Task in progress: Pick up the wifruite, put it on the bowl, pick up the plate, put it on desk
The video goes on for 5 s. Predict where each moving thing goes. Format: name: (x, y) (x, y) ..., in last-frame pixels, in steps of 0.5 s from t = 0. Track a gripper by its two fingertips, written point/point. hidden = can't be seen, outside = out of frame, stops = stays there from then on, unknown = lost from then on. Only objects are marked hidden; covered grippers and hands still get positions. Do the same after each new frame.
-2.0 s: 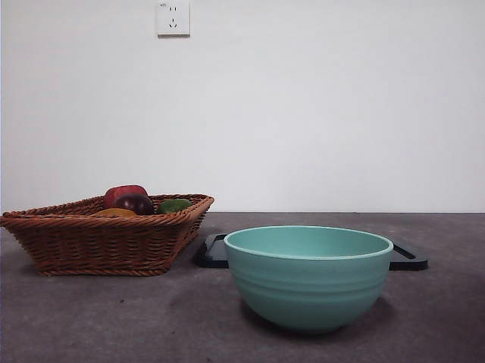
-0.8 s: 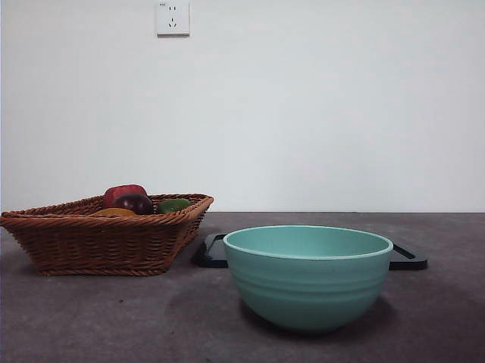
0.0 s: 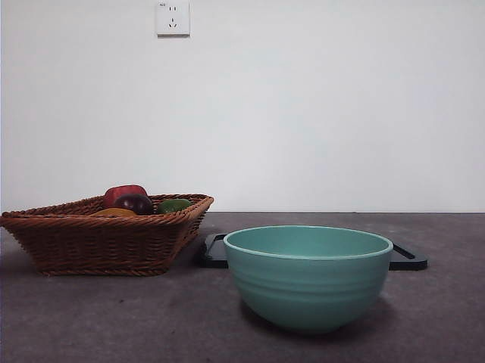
left gripper: outside outside outside outside outside outside outside (57, 81)/(125, 31) (85, 126)/(151, 96) (90, 183)/(156, 167) (91, 215)/(153, 207)

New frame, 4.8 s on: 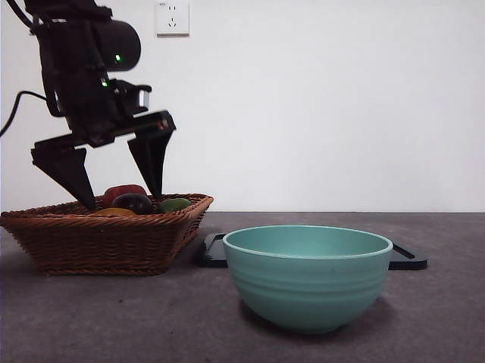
brownish-orange kiwifruit: (114, 226) (112, 226) (108, 213) (117, 156) (185, 111) (275, 155) (297, 234) (311, 276) (316, 277) stops
left gripper: (93, 209)/(158, 200) (87, 223)/(143, 218) (84, 219)/(132, 219) (95, 160)/(148, 167) (156, 117)/(223, 122) (241, 164)/(321, 171) (260, 239)/(339, 249) (271, 276)/(356, 286) (285, 228)/(374, 229) outside outside

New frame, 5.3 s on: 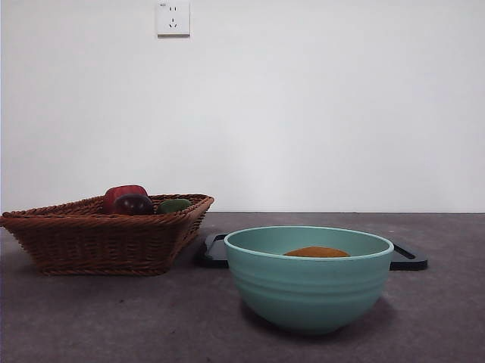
brownish-orange kiwifruit: (316, 277) (316, 277) (316, 277) (316, 277) (313, 276) (308, 275) (304, 274) (298, 259) (293, 229) hidden hidden
teal bowl: (308, 278) (308, 278) (308, 278) (308, 278) (308, 278) (308, 278) (309, 278) (305, 262) (293, 230) (297, 228) (299, 228)
right gripper: outside outside outside (375, 50)/(455, 116) (353, 218)/(444, 236) (358, 272)/(425, 278) (367, 277)/(390, 277) (352, 259)/(361, 259) (332, 224)/(338, 225) (325, 224)/(346, 227) (351, 123)/(415, 132)

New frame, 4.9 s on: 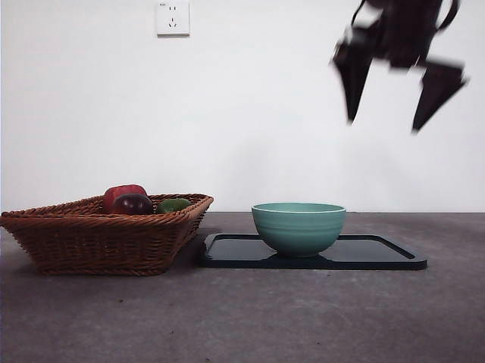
left gripper: outside outside outside outside outside (243, 99)/(314, 69) (272, 150)/(332, 138) (271, 200)/(324, 200) (274, 217)/(323, 219) (276, 229)/(314, 231) (279, 217)/(312, 220)

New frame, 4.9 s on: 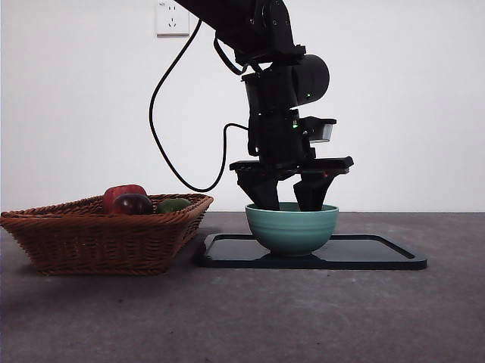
brownish-orange kiwifruit: hidden (294, 188) (265, 114) (132, 109) (106, 151) (123, 210) (129, 225) stops
left gripper: (277, 229)/(309, 231) (281, 188)/(317, 191) (251, 114)/(290, 116) (119, 110)/(163, 116) (92, 151)/(136, 156) (107, 207)/(149, 210) (98, 224)/(158, 228) (84, 158)/(157, 156) outside outside outside

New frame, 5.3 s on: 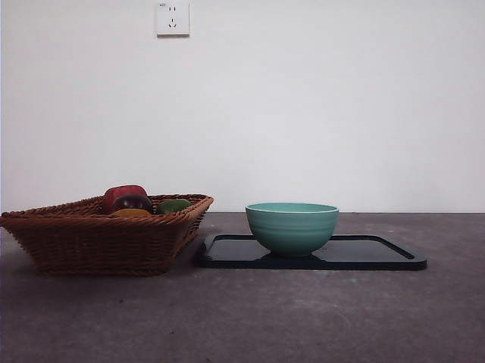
teal bowl: (293, 228) (293, 228) (293, 228) (293, 228) (293, 228) (298, 200) (315, 166) (318, 234) (303, 278) stops
right gripper: outside (326, 0)/(392, 27) (279, 123)/(345, 156) (292, 193)/(357, 217) (323, 220)/(340, 227) (334, 200)/(339, 202) (363, 156)/(369, 155) (365, 229)/(373, 227) (353, 273)/(366, 271) (332, 242)/(406, 252) (357, 30)/(444, 67)

